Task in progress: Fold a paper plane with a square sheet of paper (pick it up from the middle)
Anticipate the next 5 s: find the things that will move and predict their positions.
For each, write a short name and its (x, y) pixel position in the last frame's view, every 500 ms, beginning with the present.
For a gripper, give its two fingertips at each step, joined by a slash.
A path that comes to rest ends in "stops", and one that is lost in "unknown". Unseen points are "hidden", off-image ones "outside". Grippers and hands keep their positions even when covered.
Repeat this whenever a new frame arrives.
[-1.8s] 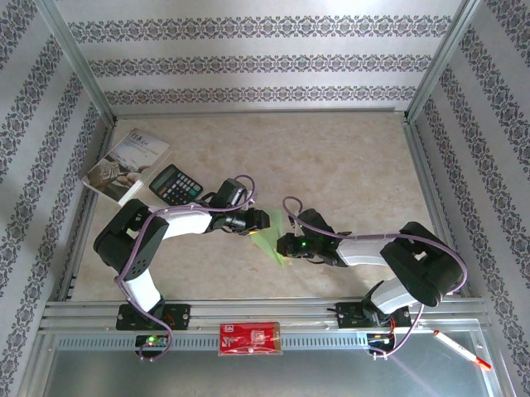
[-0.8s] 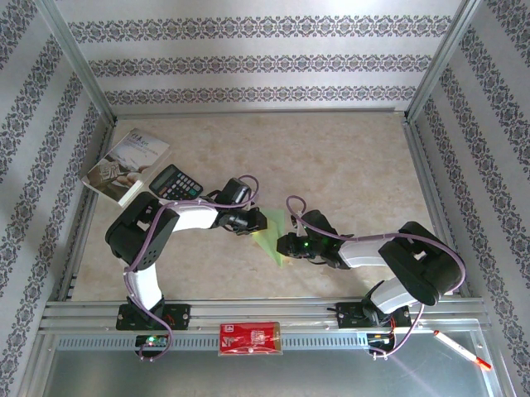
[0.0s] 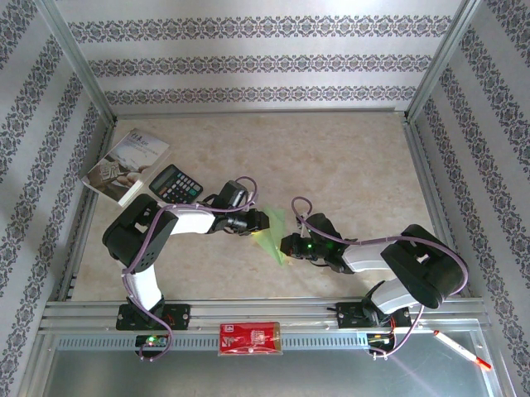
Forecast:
robot's left gripper: (264, 229)/(269, 227) (265, 228)/(269, 227) (269, 225)/(271, 224) (269, 226)/(271, 225) (269, 226)/(271, 225) (264, 227)/(267, 226) (264, 227)/(264, 227) (264, 227)/(264, 227) (264, 227)/(264, 227) (263, 227)/(264, 227) (270, 217)/(272, 217)
robot's right gripper: (280, 246)/(280, 246) (281, 246)/(281, 246) (280, 246)/(280, 246) (276, 244)/(279, 245) (272, 230)/(276, 231) (276, 230)/(276, 230) (277, 229)/(277, 229) (282, 230)/(282, 230) stops

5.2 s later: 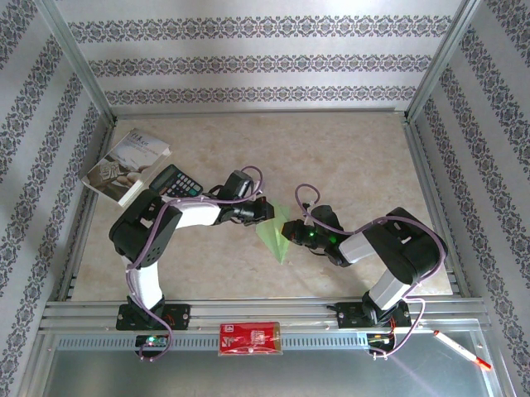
robot's right gripper: (281, 229)/(281, 229) (280, 229)/(280, 229) (279, 230)/(282, 231) (286, 235)/(290, 237) (285, 244)/(291, 246) (282, 242)/(287, 244) (283, 241)/(289, 243) (276, 242)/(280, 242) (270, 242)/(273, 242) (275, 247)/(278, 247) (277, 250)/(279, 250)

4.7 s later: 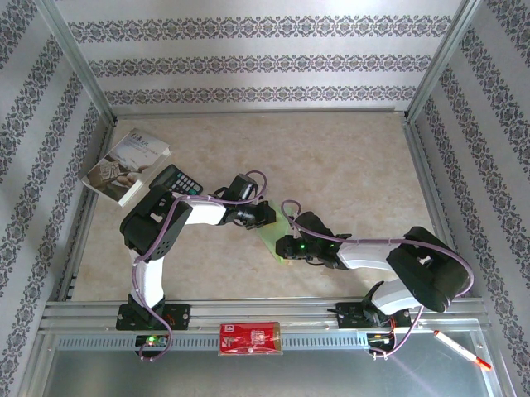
robot's left gripper: (275, 222)/(276, 221) (275, 221)/(279, 220) (279, 225)/(279, 224) (278, 234)/(279, 234) (279, 236)/(279, 236) (279, 236)/(279, 236) (279, 236)/(279, 236) (280, 239)/(280, 239) (279, 239)/(279, 239) (279, 239)/(279, 239) (277, 231)/(280, 231)
robot's right gripper: (276, 248)/(279, 249) (278, 250)/(280, 250) (279, 249)/(280, 250) (279, 249)/(280, 249) (279, 251)/(281, 251) (276, 244)/(278, 244) (274, 250)/(276, 250) (277, 258)/(277, 258) (279, 263)/(279, 263) (279, 266)/(280, 266) (282, 263)/(282, 263)

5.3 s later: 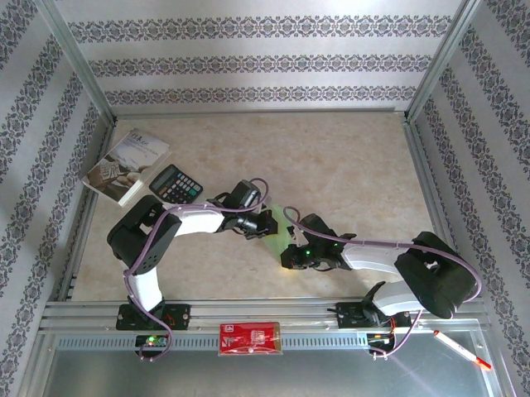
robot's left gripper: (278, 233)/(278, 233) (278, 238)/(279, 238) (279, 237)/(279, 237) (279, 236)/(279, 236) (279, 236)/(279, 236) (279, 236)/(279, 236) (278, 230)/(278, 230) (271, 211)/(271, 211) (262, 198)/(264, 196) (277, 215)/(277, 215) (272, 203)/(272, 203)
robot's right gripper: (282, 263)/(282, 263) (283, 263)/(283, 263) (282, 254)/(283, 255) (277, 251)/(278, 251) (277, 248)/(277, 248) (281, 248)/(281, 248) (282, 249)/(282, 249) (285, 248)/(285, 248) stops

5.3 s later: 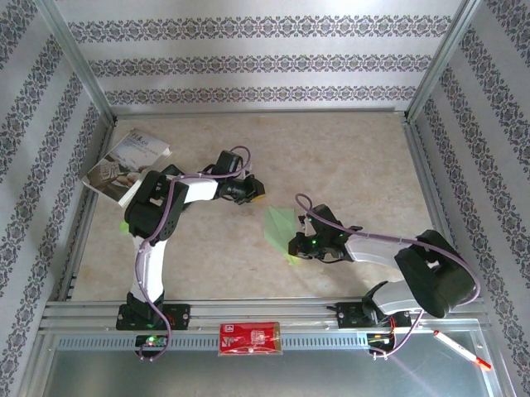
light green folded paper: (282, 231) (283, 234) (283, 234) (283, 234) (282, 234) (305, 206) (318, 185) (291, 204) (264, 223) stops
robot's left gripper: (263, 195)/(265, 194) (269, 221)/(275, 218) (269, 224)/(275, 221) (269, 224)/(275, 221) (269, 224)/(275, 221) (254, 211)/(260, 208) (233, 198)/(238, 194) (213, 192)/(220, 186) (203, 187)/(211, 180) (232, 217)/(240, 212) (254, 229)/(264, 225)
robot's right gripper: (289, 251)/(289, 251) (300, 234)/(308, 236) (290, 242)/(299, 244) (292, 243)/(297, 243) (287, 238)/(290, 238) (301, 219)/(301, 219) (331, 193)/(331, 193) (289, 214)/(289, 214) (254, 233)/(260, 228) (263, 223)/(288, 216) (303, 205)/(331, 207)

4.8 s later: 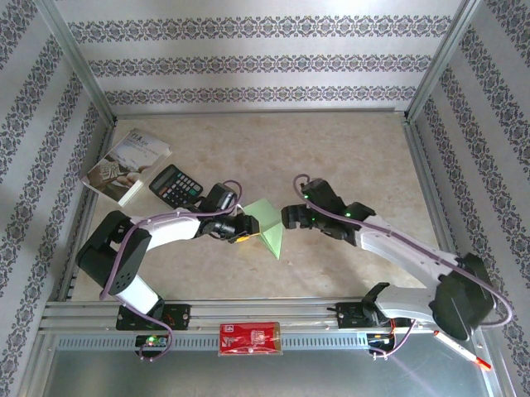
light green folded paper: (265, 223) (270, 222) (277, 215) (277, 214) (277, 216) (277, 218) (277, 218) (272, 220) (273, 219) (276, 221) (278, 223)
robot's left gripper: (250, 236)/(259, 232) (260, 225)/(267, 223) (268, 202)/(276, 202) (272, 222)/(274, 222) (268, 225)/(269, 225) (270, 227)/(270, 227) (269, 227)/(270, 226) (262, 231)/(270, 233) (267, 234)/(278, 245) (267, 231)/(276, 240) (271, 234)/(273, 236)
robot's right gripper: (288, 214)/(317, 211) (307, 210)/(335, 213) (296, 217)/(317, 219) (299, 216)/(316, 220) (292, 221)/(308, 225) (284, 217)/(296, 222) (286, 218)/(290, 220) (286, 220)/(286, 220) stops

